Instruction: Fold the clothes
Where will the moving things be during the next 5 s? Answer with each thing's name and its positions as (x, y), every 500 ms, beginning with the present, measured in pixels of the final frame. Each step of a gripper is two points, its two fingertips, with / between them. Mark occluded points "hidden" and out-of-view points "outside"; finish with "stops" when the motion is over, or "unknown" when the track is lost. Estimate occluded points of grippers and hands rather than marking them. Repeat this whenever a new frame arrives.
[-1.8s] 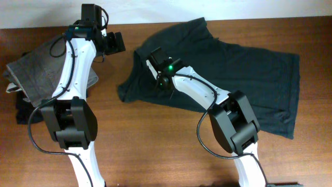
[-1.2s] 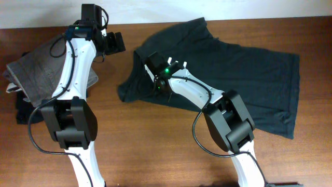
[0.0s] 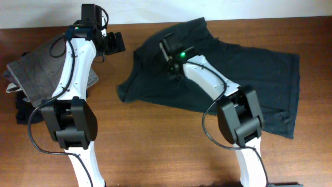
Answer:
robot's right gripper: (175, 67)/(175, 66) (170, 57)/(178, 53) (204, 64)/(215, 59) (209, 90)/(217, 85) (206, 101)/(213, 96) (206, 97)/(213, 91) (207, 97)/(213, 92) (209, 98)/(211, 96) (212, 94)/(213, 93) (212, 87)/(216, 83) (224, 76)/(230, 73)

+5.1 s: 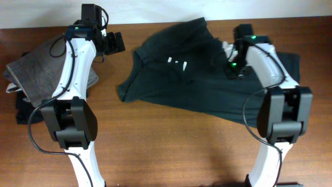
robot's left gripper: (98, 53)/(121, 46) (98, 53)/(121, 46) (98, 53)/(121, 46) (98, 53)/(121, 46) (98, 53)/(121, 46) (98, 53)/(121, 46) (121, 29)/(122, 28) (156, 32)/(156, 32) (151, 46)/(151, 46) (143, 60)/(143, 60) (142, 62)/(142, 62)
robot's right gripper: (230, 77)/(237, 75) (262, 99)/(262, 99) (267, 118)/(267, 118) (276, 111)/(276, 111) (280, 96)/(280, 96) (295, 75)/(303, 80) (292, 75)/(317, 87) stops

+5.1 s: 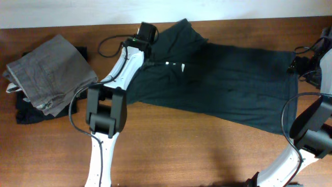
dark green t-shirt: (213, 77) (213, 77) (213, 77) (213, 77) (214, 78) (216, 81) (218, 83) stops
robot's left gripper: (141, 57)/(142, 57) (139, 30)/(139, 30) (129, 36)/(129, 36) (123, 37)/(123, 37) (122, 36)/(122, 36) (122, 36)/(122, 36) (127, 36)/(127, 36) (153, 34)/(153, 34) (157, 46)/(157, 46) (155, 51)/(155, 51) (151, 53)/(151, 53)
robot's right gripper: (292, 75)/(317, 87) (292, 75)/(317, 87) (284, 69)/(299, 79) (289, 102)/(289, 102) (284, 129)/(284, 129) (297, 130)/(297, 131) (306, 123)/(306, 123) (306, 83)/(315, 89) (298, 77)/(321, 93) stops

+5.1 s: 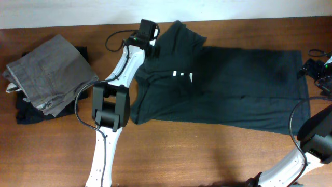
robot's left gripper: (148, 50)/(154, 51) (156, 20)/(165, 23) (165, 33)/(173, 36) (161, 39)/(168, 42) (156, 44)/(163, 46) (151, 34)/(161, 37) (156, 30)/(166, 33) (156, 36)/(166, 39) (156, 37)/(167, 40) (159, 37)/(169, 39) (164, 38)/(164, 38)

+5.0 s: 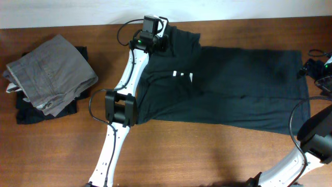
robot's left gripper: (164, 38)/(164, 38) (162, 42)/(165, 43) (158, 41)/(167, 43) (163, 43)/(164, 43) stops
robot's right gripper: (298, 77)/(321, 93) (298, 77)/(321, 93) (298, 77)/(321, 93) (301, 72)/(323, 86) (306, 55)/(328, 63) (279, 50)/(299, 52) (285, 55)/(305, 58) (290, 57)/(299, 58) (287, 55)/(305, 58) (292, 55)/(301, 58) (296, 57)/(297, 57)

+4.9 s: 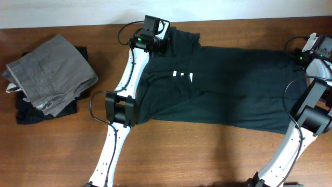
dark green t-shirt: (217, 84) (217, 84) (217, 85) (216, 91) (215, 97) (214, 101) (214, 102) stops
robot's left gripper: (165, 42)/(165, 42) (165, 31)/(165, 31) (162, 35)/(162, 35) (155, 39)/(155, 39) (150, 54)/(150, 54) (150, 56)/(150, 56) (145, 71)/(145, 71) (142, 92)/(142, 92) (141, 96)/(141, 96) (140, 105)/(140, 105) (134, 109)/(143, 110)
robot's right gripper: (297, 57)/(297, 57) (295, 61)/(295, 61) (302, 58)/(302, 58) (308, 77)/(308, 77) (308, 88)/(308, 88) (303, 97)/(303, 97) (306, 105)/(307, 105) (313, 108)/(314, 108) (307, 115)/(307, 115) (308, 117)/(308, 118) (307, 119)/(308, 119)

